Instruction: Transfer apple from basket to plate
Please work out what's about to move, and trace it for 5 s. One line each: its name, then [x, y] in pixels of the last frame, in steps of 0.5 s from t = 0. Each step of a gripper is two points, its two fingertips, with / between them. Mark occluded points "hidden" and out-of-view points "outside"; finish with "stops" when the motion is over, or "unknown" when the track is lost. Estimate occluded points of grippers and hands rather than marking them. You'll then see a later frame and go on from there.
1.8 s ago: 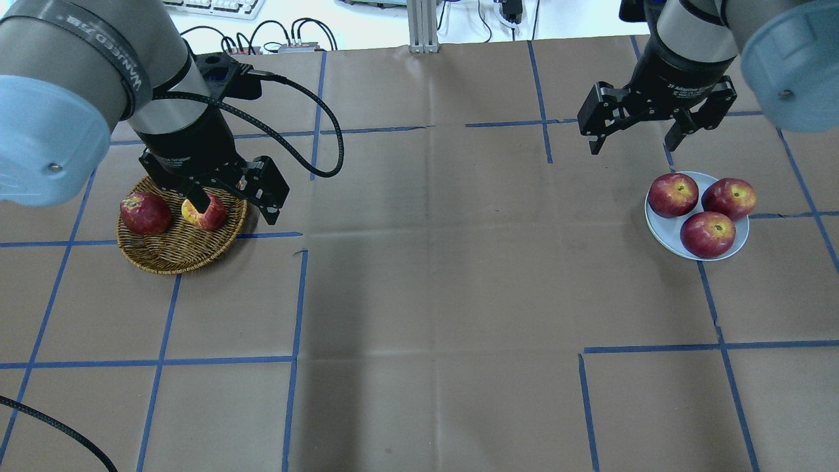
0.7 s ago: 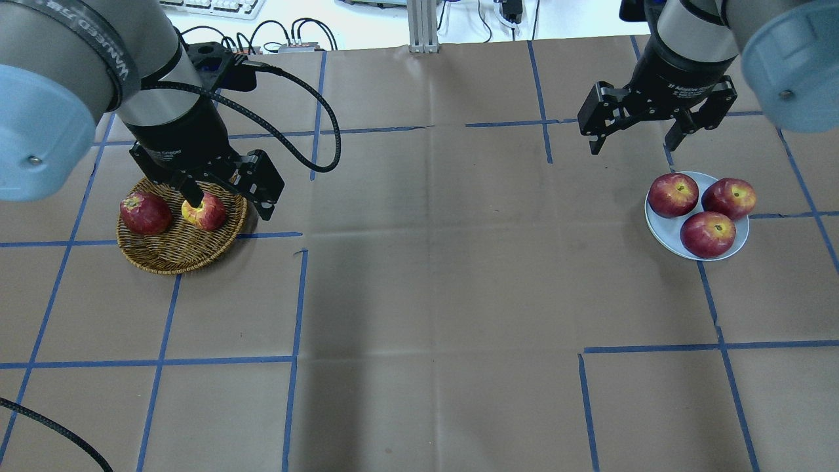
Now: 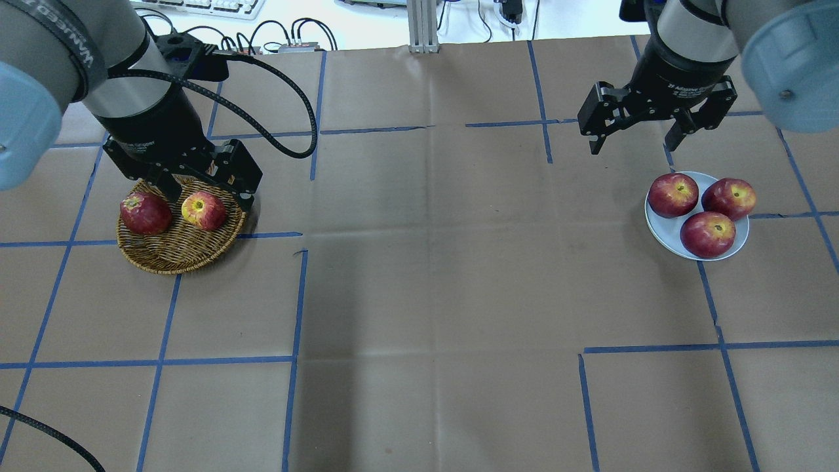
red-yellow apple: [204, 211] [204, 211] [204, 211] [204, 211] [204, 211] [204, 211] [204, 211] [234, 209] [297, 207] [361, 205] [408, 205]
robot's left gripper: [181, 198]/[247, 205] [180, 201]/[244, 207] [167, 207]/[217, 222] [172, 186]/[210, 208] [179, 179]/[210, 203] [189, 198]/[217, 221] [193, 206]/[220, 227] [195, 201]/[212, 214] [237, 180]/[262, 188] [349, 187]/[376, 190] [400, 210]/[426, 211]

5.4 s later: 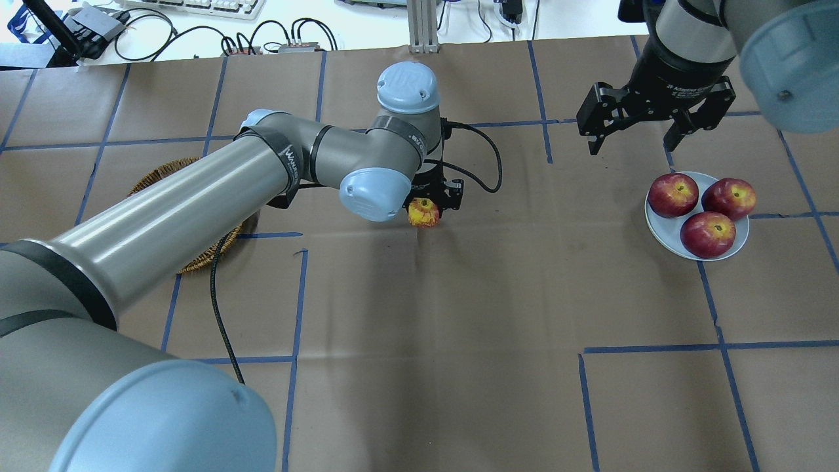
red-yellow apple: [423, 210] [426, 211] [429, 212] [430, 212] [430, 212] [430, 212] [430, 212] [430, 212] [430, 212] [430, 212] [451, 203]
robot's left gripper: [411, 211]/[437, 213] [415, 216]/[441, 217] [409, 213]/[449, 216] [393, 196]/[442, 199] [305, 166]/[367, 169] [209, 176]/[280, 181] [207, 188]/[275, 196] [202, 193]/[270, 200] [195, 186]/[262, 194] stops
robot's right gripper: [595, 148]/[664, 146] [594, 148]/[663, 146] [596, 146]/[665, 144] [594, 144]/[664, 143] [591, 139]/[661, 137] [538, 139]/[603, 139] [448, 155]/[507, 158] [408, 172]/[460, 175] [409, 194]/[456, 196] [411, 210]/[455, 212] [419, 208]/[448, 209]

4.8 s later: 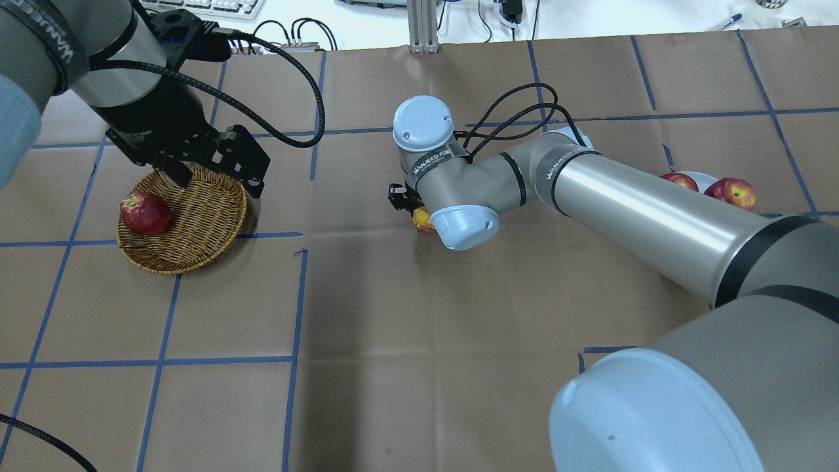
red-yellow apple: [430, 212] [488, 187] [545, 161] [598, 153] [646, 166] [694, 179] [725, 188] stops
robot's right gripper: [414, 210]/[452, 212] [427, 194]/[453, 197] [498, 159]/[527, 161] [613, 141]/[644, 138] [699, 164]/[729, 159] [705, 184]/[733, 177] [705, 192]/[732, 186] [702, 193]/[732, 187] [706, 177]/[757, 167] [711, 144]/[769, 131] [661, 137]/[730, 132]

